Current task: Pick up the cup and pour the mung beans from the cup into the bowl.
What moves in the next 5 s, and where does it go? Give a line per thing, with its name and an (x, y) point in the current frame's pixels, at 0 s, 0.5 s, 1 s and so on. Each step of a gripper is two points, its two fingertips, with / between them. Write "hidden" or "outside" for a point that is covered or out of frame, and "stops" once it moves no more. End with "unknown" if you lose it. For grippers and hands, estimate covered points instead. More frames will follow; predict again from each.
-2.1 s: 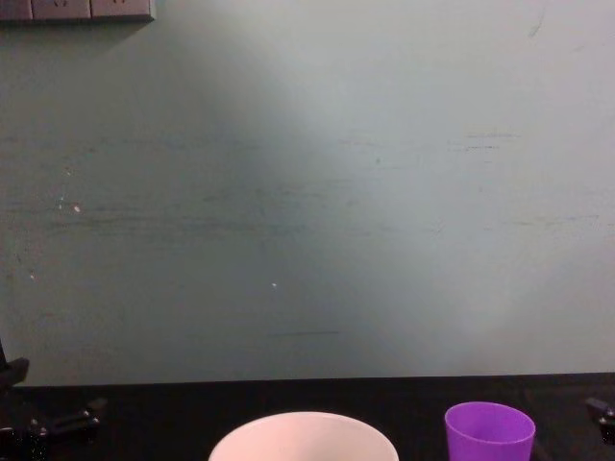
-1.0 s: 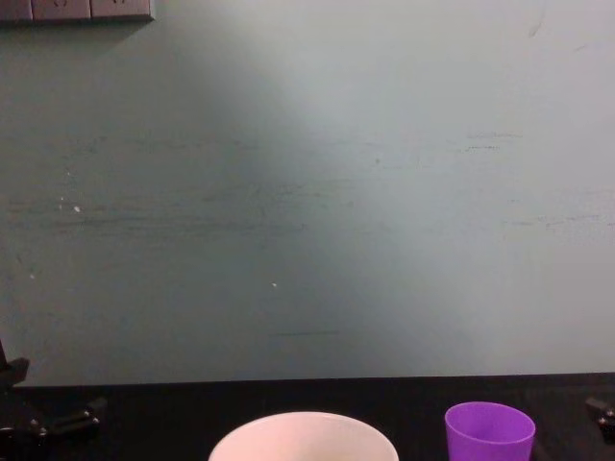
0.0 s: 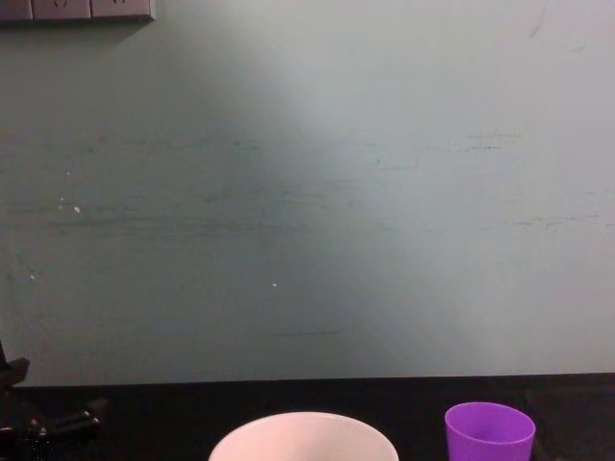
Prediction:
purple plastic cup: (488, 459) (488, 459) (488, 459) (488, 459) (486, 458) (485, 456) (481, 426) (476, 393) (474, 371) (473, 357) (473, 357)
robot's right gripper: outside outside/(560, 443) outside/(530, 432) outside/(517, 428) (436, 459)/(498, 423) (438, 457)/(491, 425) (438, 424)/(484, 397) (425, 356)/(473, 329) (425, 348)/(474, 320) stops

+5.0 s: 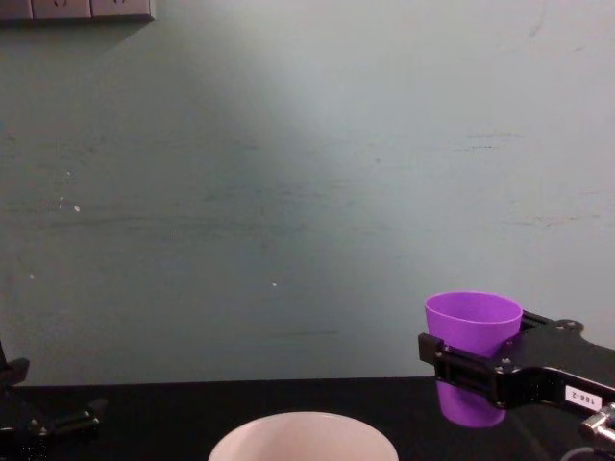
purple plastic cup: (473, 357) (473, 357) (473, 357) (473, 357) (473, 357) (473, 357) (462, 358) (448, 358) (419, 355) (384, 363) (367, 371)
robot's right gripper: (425, 347)/(473, 320) (425, 347)/(473, 320) (425, 347)/(473, 320) (425, 347)/(473, 320) (425, 347)/(473, 320) (425, 347)/(473, 320) (422, 349)/(469, 317) (403, 367)/(444, 317) (383, 375)/(413, 314) (357, 399)/(368, 328) (342, 409)/(340, 335)

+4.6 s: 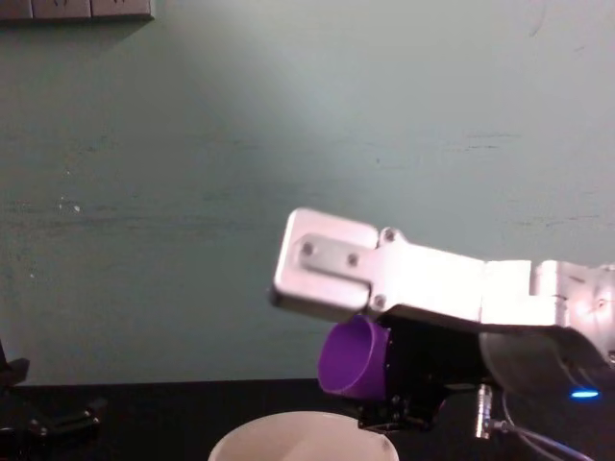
purple plastic cup: (377, 365) (364, 373) (352, 381) (343, 386) (340, 386) (339, 385) (339, 386) (338, 387) (335, 385) stops
robot's right gripper: (353, 403)/(361, 330) (341, 412)/(336, 337) (339, 421)/(325, 346) (338, 424)/(319, 351) (336, 427)/(314, 354) (336, 428)/(310, 357) (336, 428)/(310, 357) (338, 426)/(310, 356) (332, 423)/(304, 353) (330, 422)/(300, 353) (335, 421)/(300, 355)

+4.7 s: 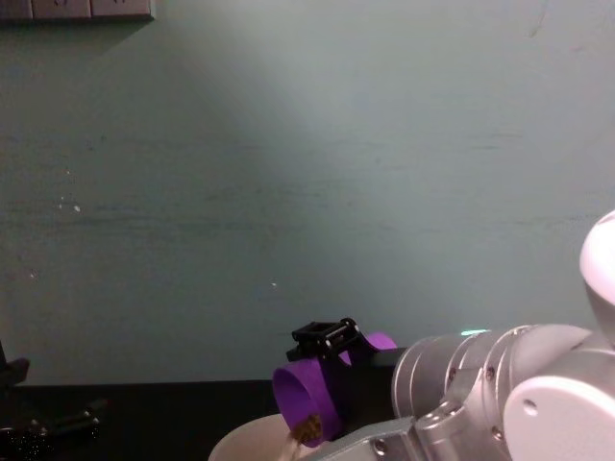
purple plastic cup: (332, 386) (334, 383) (335, 380) (336, 375) (367, 334) (428, 295) (469, 319) (470, 393) (469, 399) (469, 393) (479, 416)
robot's right gripper: (332, 422)/(300, 353) (338, 421)/(301, 357) (340, 416)/(299, 355) (339, 407)/(295, 348) (350, 363)/(330, 291) (393, 310)/(421, 244) (425, 324)/(470, 285) (425, 389)/(469, 358) (425, 391)/(468, 362) (425, 387)/(467, 355) (439, 409)/(480, 382)

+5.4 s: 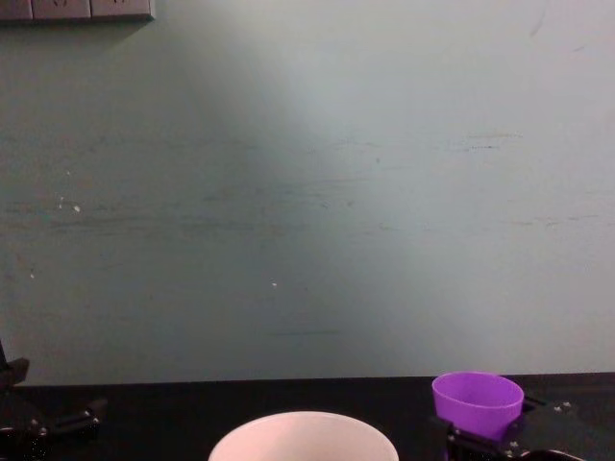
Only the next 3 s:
purple plastic cup: (477, 434) (472, 447) (470, 453) stops
robot's right gripper: (434, 428)/(474, 399) (428, 437)/(470, 407) (425, 408)/(482, 368) (494, 340)/(556, 309) (560, 409)/outside (557, 430)/outside (557, 429)/outside

